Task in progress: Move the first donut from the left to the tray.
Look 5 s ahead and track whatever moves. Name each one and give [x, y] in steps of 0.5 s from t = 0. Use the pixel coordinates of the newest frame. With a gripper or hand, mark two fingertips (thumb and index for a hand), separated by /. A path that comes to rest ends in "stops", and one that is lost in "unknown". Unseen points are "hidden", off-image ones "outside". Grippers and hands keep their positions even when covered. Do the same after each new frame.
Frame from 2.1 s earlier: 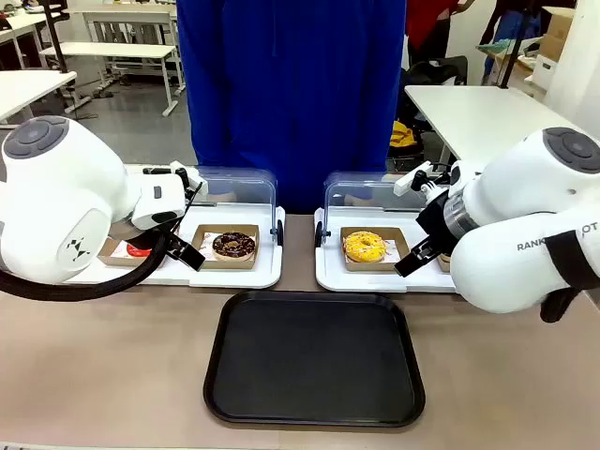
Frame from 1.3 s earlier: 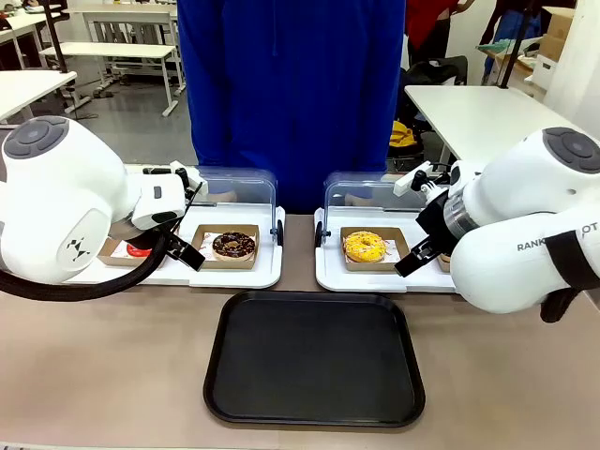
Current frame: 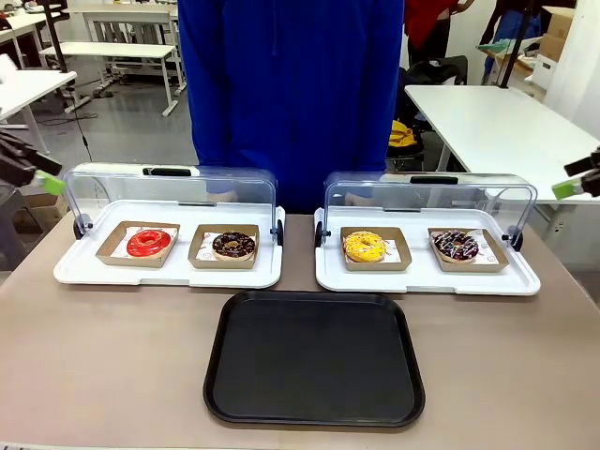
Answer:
hand on the left: [232, 205]/[225, 212] [232, 205]/[225, 212] [232, 205]/[225, 212] [232, 205]/[224, 212] [232, 205]/[225, 212] [232, 205]/[225, 212] [233, 205]/[226, 212] [232, 205]/[225, 212] [232, 205]/[225, 212] [232, 205]/[224, 212] [216, 189]/[209, 197]
robot's left gripper: [62, 191]/[60, 172] [20, 200]/[27, 175] stops
robot's right gripper: [570, 172]/[557, 191] [581, 174]/[575, 196] [577, 167]/[571, 189] [577, 173]/[571, 194] stops

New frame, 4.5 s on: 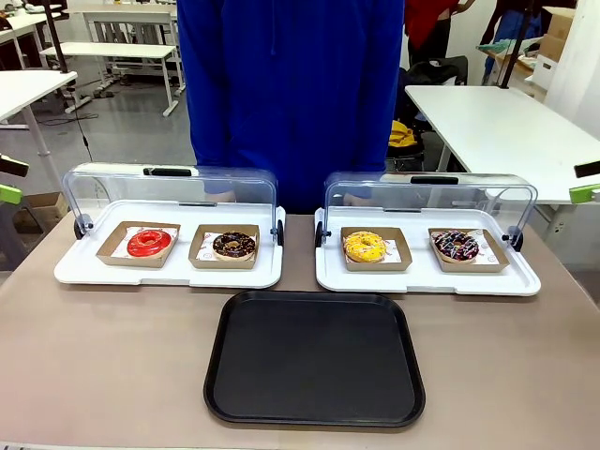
hand on the left: [232, 205]/[224, 212] [216, 189]/[209, 197] [201, 173]/[194, 182] [163, 151]/[157, 167] [120, 137]/[116, 163] [121, 144]/[116, 171] stops
hand on the right: [347, 207]/[354, 215] [346, 207]/[354, 215] [345, 207]/[353, 215] [342, 208]/[350, 215] [336, 207]/[344, 215] [331, 205]/[339, 213] [331, 205]/[339, 213] [339, 208]/[346, 216] [345, 208]/[352, 216] stops
robot's left gripper: [18, 198]/[25, 172] [18, 198]/[25, 172] [18, 198]/[25, 172] [18, 198]/[25, 172] [18, 198]/[25, 172] [18, 198]/[25, 172] [18, 198]/[25, 172] [42, 212]/[54, 184] [80, 232]/[94, 204] [89, 261]/[108, 233] [98, 267]/[116, 239]

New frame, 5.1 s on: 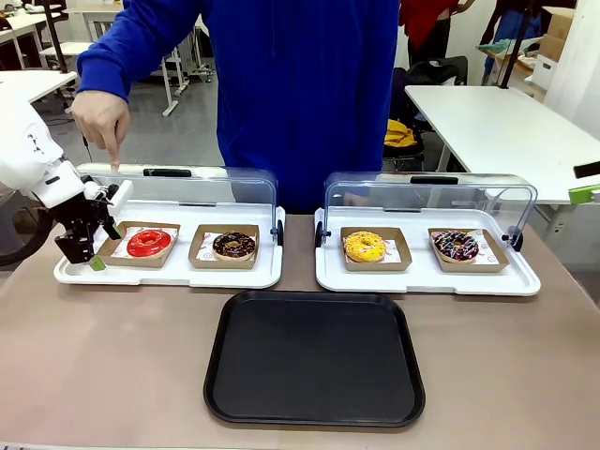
red donut in paper box: [141, 244] [141, 244] [141, 244] [140, 244] [140, 245] [142, 241] [159, 236] [192, 241] [226, 246] [232, 250] [310, 283]
hand on the left: [119, 143]/[116, 171] [120, 143]/[117, 171] [120, 143]/[117, 171] [121, 143]/[117, 171] [156, 152]/[149, 172] [218, 180]/[210, 188] [235, 203]/[228, 211] stops
robot's left gripper: [99, 268]/[117, 239] [101, 270]/[118, 240] [114, 265]/[115, 263] [111, 267]/[113, 263] [111, 266]/[111, 266] [111, 266]/[111, 265] [121, 239]/[121, 239] [151, 231]/[152, 231] [195, 267]/[195, 266] [199, 275]/[199, 274] [280, 308]/[280, 307]

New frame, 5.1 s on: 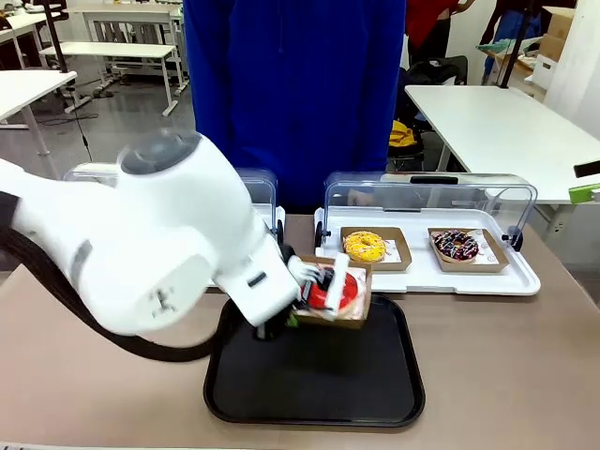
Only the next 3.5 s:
red donut in paper box: [329, 292] [335, 319] [330, 330] [326, 333] [322, 343] stops
robot's left gripper: [294, 322]/[294, 321] [305, 356]/[305, 355] [298, 366]/[298, 365] [294, 366]/[294, 365] [291, 379]/[291, 378] [290, 396]/[292, 371] [290, 396]/[293, 356] [279, 387]/[285, 330]

